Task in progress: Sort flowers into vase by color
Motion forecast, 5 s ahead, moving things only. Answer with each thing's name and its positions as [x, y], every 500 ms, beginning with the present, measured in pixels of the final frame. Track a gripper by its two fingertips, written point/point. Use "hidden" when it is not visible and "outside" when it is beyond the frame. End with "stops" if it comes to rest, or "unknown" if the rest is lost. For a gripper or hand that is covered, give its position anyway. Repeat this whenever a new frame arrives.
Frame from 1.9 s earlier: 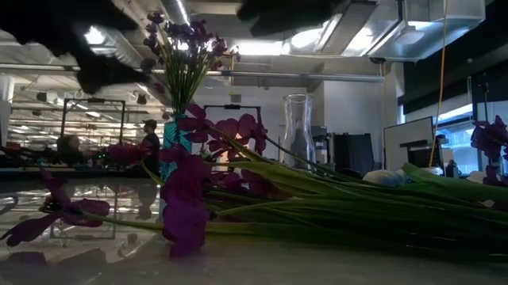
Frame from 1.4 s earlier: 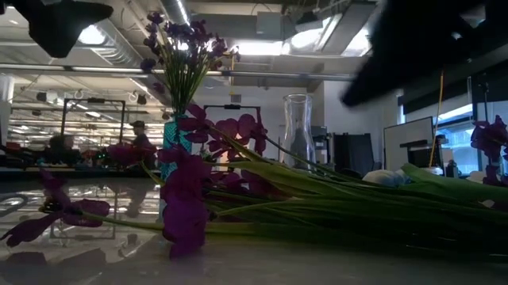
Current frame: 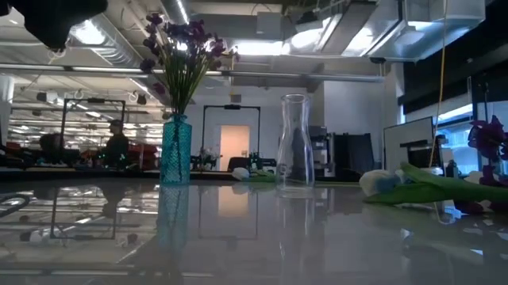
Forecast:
purple flower bunch: hidden hidden hidden [175, 13] [177, 15] [171, 15] [152, 25] [140, 32] [145, 30] [162, 26] [179, 22]
robot's left gripper: [105, 1]/outside outside [148, 16]/outside outside [189, 1]/outside [181, 4]/[180, 3] [151, 28]/[151, 27] [146, 36]/[146, 36] [125, 14]/[115, 1] [127, 95]/[127, 92] [146, 125]/[149, 126]
robot's right gripper: outside outside outside outside outside outside outside outside outside [190, 2]/[190, 2] [189, 31]/[189, 31]

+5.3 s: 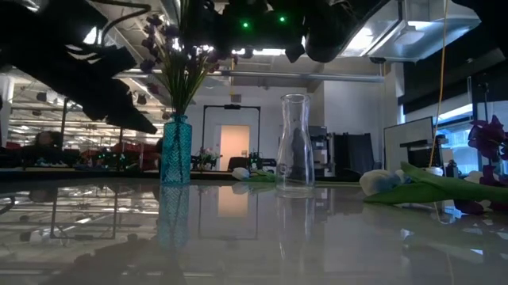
teal glass vase: [176, 150] [173, 151] [171, 151] [169, 152] [168, 152] [172, 152] [174, 152] [177, 152] [183, 152] [190, 152] [191, 152]
purple flower bunch: [189, 20] [191, 23] [190, 26] [189, 28] [188, 31] [188, 29] [188, 34] [188, 46] [189, 61] [189, 75] [190, 78]
purple flower bunch: [183, 71] [179, 74] [177, 75] [177, 77] [176, 78] [179, 79] [181, 80] [183, 81] [189, 81] [194, 81] [197, 80]
robot's left gripper: [152, 128]/[156, 131] [160, 128]/[161, 131] [152, 129]/[156, 135] [147, 139]/[152, 144] [145, 130]/[150, 136] [156, 115]/[160, 121] [160, 114]/[167, 117] [174, 124]/[178, 125] [182, 123]/[184, 123] [185, 121]/[186, 121] [177, 108]/[178, 109]
robot's right gripper: [188, 35]/[188, 35] [192, 48]/[192, 48] [188, 50]/[188, 50] [187, 52]/[188, 52] [185, 55]/[185, 55] [186, 54]/[186, 54] [188, 59]/[188, 59] [188, 65]/[188, 65] [196, 76]/[196, 76] [191, 105]/[191, 105] [186, 106]/[195, 109]

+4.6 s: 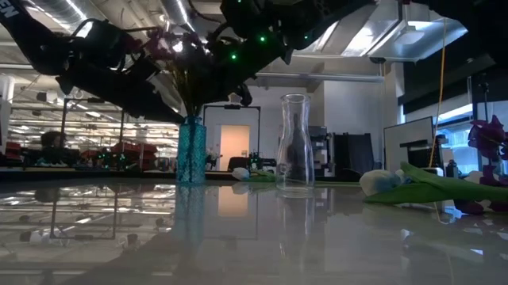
purple flower bunch: [491, 164] [491, 164] [491, 164] [491, 164] [491, 163] [492, 163] [478, 125] [429, 44] [340, 13] [285, 25] [266, 47]
white tulip with green leaves: [430, 188] [430, 188] [430, 188] [431, 188] [432, 188] [433, 188] [418, 191] [387, 198] stops
robot's left gripper: [184, 119]/[186, 119] [176, 109]/[177, 109] [175, 112]/[175, 112] [159, 91]/[150, 84] [124, 21]/[94, 2] [118, 13]/outside outside outside [150, 62]/[144, 55] [148, 99]/[151, 94] [146, 117]/[149, 112]
robot's right gripper: [190, 108]/[190, 108] [186, 103]/[197, 107] [196, 74]/[207, 80] [230, 32]/[238, 37] [468, 72]/[463, 78] outside outside [426, 34]/[426, 37] outside [275, 25]/[275, 25] [261, 56]/[261, 56]

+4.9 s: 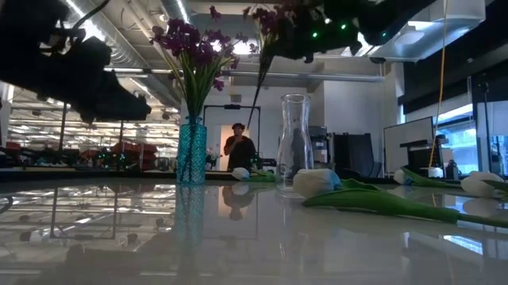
teal glass vase: [191, 152] [191, 152] [189, 152] [179, 150] stops
purple flower bunch: [192, 78] [192, 78] [189, 76] [175, 71] [176, 70] [180, 69] [181, 69] [178, 68] stops
purple flower bunch: [268, 44] [254, 55] [235, 55] [232, 47] [236, 25] [232, 22] [228, 22] [227, 22] [228, 22] [229, 21] [232, 20]
purple flower bunch: [202, 78] [201, 78] [199, 77] [189, 73] [191, 74] [194, 73] stops
robot's left gripper: [147, 116]/[151, 110] [146, 127]/[150, 122] [154, 128]/[160, 124] [154, 125]/[161, 122] [154, 126]/[161, 124] [161, 130]/[163, 132] [170, 104]/[171, 103] [175, 107]/[174, 105] [177, 108]/[175, 105] [188, 119]/[186, 117] [188, 121]/[186, 119]
robot's right gripper: [263, 52]/[263, 52] [247, 69]/[247, 69] [228, 64]/[228, 65] [227, 54]/[227, 54] [239, 13]/[239, 14] [234, 6]/[234, 6] [229, 16]/[229, 17] [228, 13]/[228, 14] [228, 9]/[228, 9] [229, 15]/[230, 16] [235, 15]/[235, 15]

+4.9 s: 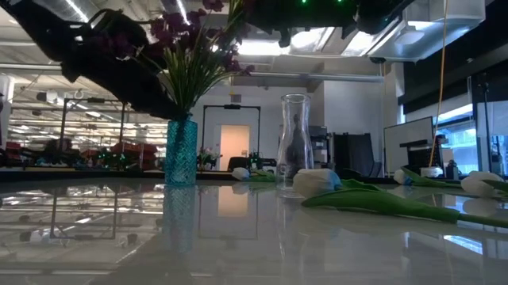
teal glass vase: [181, 150] [181, 150] [182, 150] [167, 150] [132, 150] [134, 149] [142, 148] [141, 149] [134, 148] [135, 148] [142, 148]
purple flower bunch: [176, 67] [176, 67] [176, 67] [170, 66] [168, 69] [165, 65] [158, 60] [150, 56] stops
purple flower bunch: [233, 19] [229, 26] [224, 28] [207, 36] [195, 47] [185, 43] [176, 35] [170, 34] [166, 37] stops
purple flower bunch: [194, 71] [194, 72] [194, 72] [186, 71] [178, 77] [177, 74] [173, 68] [167, 64] stops
robot's left gripper: [188, 121]/[186, 119] [189, 120]/[187, 118] [190, 119]/[188, 117] [192, 115]/[190, 114] [194, 111]/[192, 110] [195, 102]/[194, 100] [200, 74]/[200, 69] [186, 78]/[186, 72] [184, 85]/[182, 77] [170, 85]/[168, 79] [160, 100]/[158, 95]
robot's right gripper: [235, 15]/[235, 15] [233, 19]/[233, 20] [225, 34]/[225, 35] [202, 51]/[203, 52] [192, 52]/[192, 53] [182, 54]/[182, 54] [177, 39]/[177, 39] [173, 43]/[174, 44] [168, 48]/[173, 54] [168, 38]/[169, 39] [171, 47]/[172, 48]

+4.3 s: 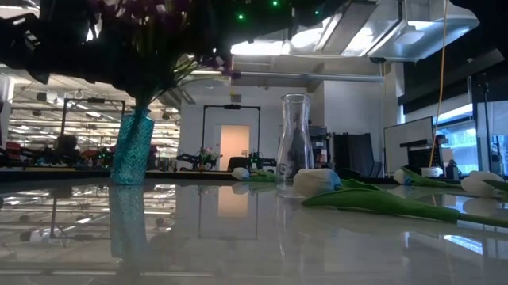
teal glass vase: [133, 148] [140, 148] [146, 149] stops
purple flower bunch: [146, 54] [149, 54] [152, 54] [155, 55] [159, 57] stops
purple flower bunch: [164, 63] [166, 63] [169, 63] [171, 62] stops
white tulip with green leaves: [274, 177] [274, 177] [274, 177] [274, 177] [274, 177] [274, 177] [274, 177] [273, 177] [272, 165] [269, 101] [302, 37]
robot's left gripper: [177, 81]/[174, 74] [163, 92]/[160, 85] [159, 102]/[157, 96] [151, 99]/[154, 93] [129, 84]/[134, 75] [110, 70]/[111, 60] [122, 69]/[117, 57] [124, 70]/[121, 59] stops
robot's right gripper: [170, 47]/[170, 48] [170, 44]/[171, 45] [174, 49]/[179, 54] [214, 43]/[219, 53] [252, 48]/[254, 56] [287, 122]/[292, 122] [286, 179]/[289, 178] [276, 171]/[278, 170] [273, 185]/[275, 184] [264, 132]/[264, 132] outside

